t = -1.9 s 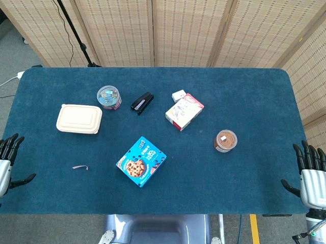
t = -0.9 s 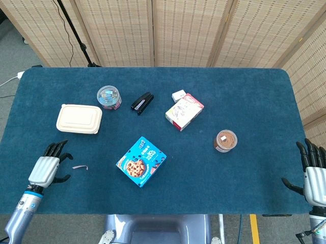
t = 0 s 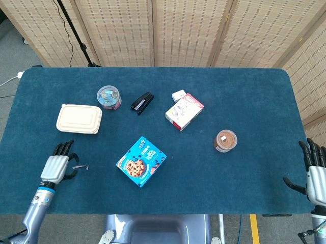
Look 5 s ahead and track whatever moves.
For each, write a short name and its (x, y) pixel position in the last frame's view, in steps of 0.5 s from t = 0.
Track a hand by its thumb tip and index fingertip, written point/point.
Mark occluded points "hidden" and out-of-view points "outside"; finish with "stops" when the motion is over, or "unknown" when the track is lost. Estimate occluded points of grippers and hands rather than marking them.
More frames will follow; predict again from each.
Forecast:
pink sticky note: (80, 167) (80, 167) (80, 166) (80, 167) (87, 162) (107, 158) (119, 156) hidden hidden (134, 158) (134, 158)
left robot hand: (77, 171)/(78, 161) (77, 168)/(78, 162) (77, 167)/(78, 164) (77, 167)/(78, 164) (83, 161)/(85, 159) (104, 156)/(107, 152) (122, 154)/(126, 149) (133, 156)/(137, 151) (134, 156)/(139, 147) (122, 153)/(131, 124) (73, 159)/(71, 124)
right robot hand: (283, 177)/(299, 141) (283, 177)/(298, 141) (283, 177)/(299, 141) (283, 177)/(299, 141) (283, 177)/(298, 141) (282, 176)/(298, 140) (282, 175)/(298, 139) (282, 174)/(298, 138) (282, 174)/(298, 138) (275, 174)/(287, 139) (250, 172)/(248, 143)

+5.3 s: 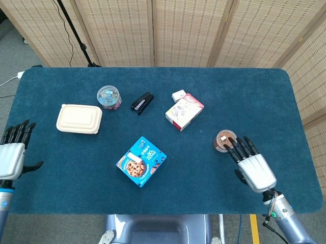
pink sticky note: (134, 158) (134, 158) (134, 158) (134, 158) (134, 158) (135, 158) (137, 159) (139, 161) stops
left robot hand: (43, 162)/(35, 124) (30, 167)/(15, 128) stops
right robot hand: (235, 171)/(225, 145) (195, 167)/(183, 155) (160, 170)/(148, 160) (146, 170)/(134, 160) (144, 168)/(134, 159) (146, 169)/(136, 160) (149, 171)/(139, 162) (150, 173)/(140, 165) (150, 176)/(140, 168) (151, 176)/(141, 169) (153, 177)/(143, 169)

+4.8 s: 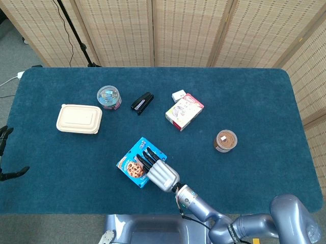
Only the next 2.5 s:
right robot hand: (153, 175)/(143, 167) (152, 179)/(142, 172) (154, 175)/(144, 168) (153, 176)/(143, 168) (170, 169)/(156, 151) (196, 163)/(178, 133)

